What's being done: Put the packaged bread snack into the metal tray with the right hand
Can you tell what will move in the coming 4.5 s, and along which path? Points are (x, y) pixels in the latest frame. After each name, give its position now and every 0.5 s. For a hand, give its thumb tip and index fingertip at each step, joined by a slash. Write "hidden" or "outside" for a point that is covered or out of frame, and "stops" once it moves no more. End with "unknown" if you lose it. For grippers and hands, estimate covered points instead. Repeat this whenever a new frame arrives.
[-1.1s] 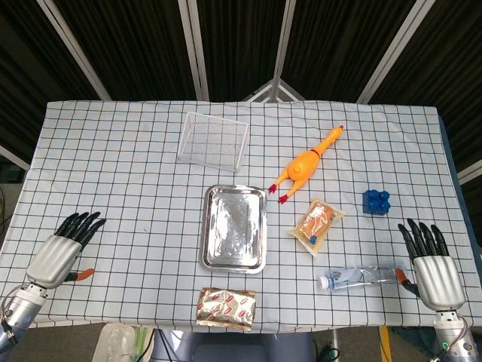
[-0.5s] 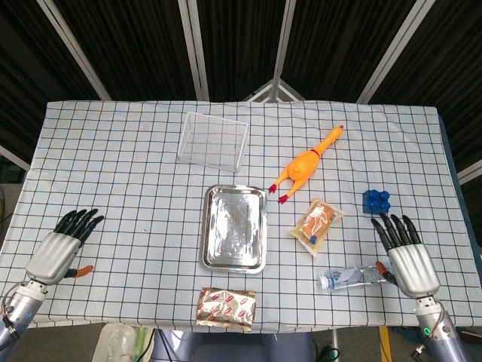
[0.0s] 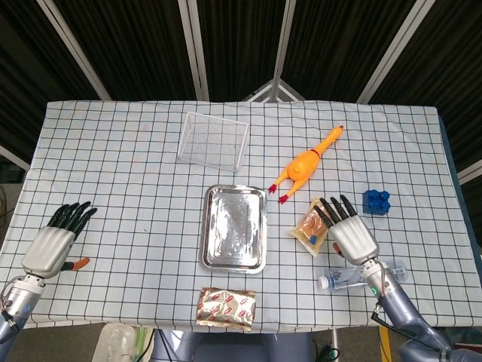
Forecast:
packaged bread snack: (317, 225) (317, 225) (318, 225) (316, 226) (294, 228) (251, 234) (235, 239) (235, 244) stops
left robot hand: (89, 259)/(96, 209) (88, 257)/(95, 206) (88, 257)/(95, 206) (88, 258)/(95, 207) (89, 260)/(96, 209) (87, 260)/(94, 208) (87, 261)/(94, 210) (88, 262)/(96, 210) (89, 263)/(97, 213) (92, 267)/(103, 217)
right robot hand: (334, 244)/(315, 207) (317, 241)/(299, 209) (312, 240)/(296, 214) (308, 239)/(298, 222) (286, 242)/(279, 227) (241, 250)/(232, 239) (224, 253)/(215, 244) (225, 250)/(212, 222) (270, 243)/(253, 206) (355, 252)/(350, 210)

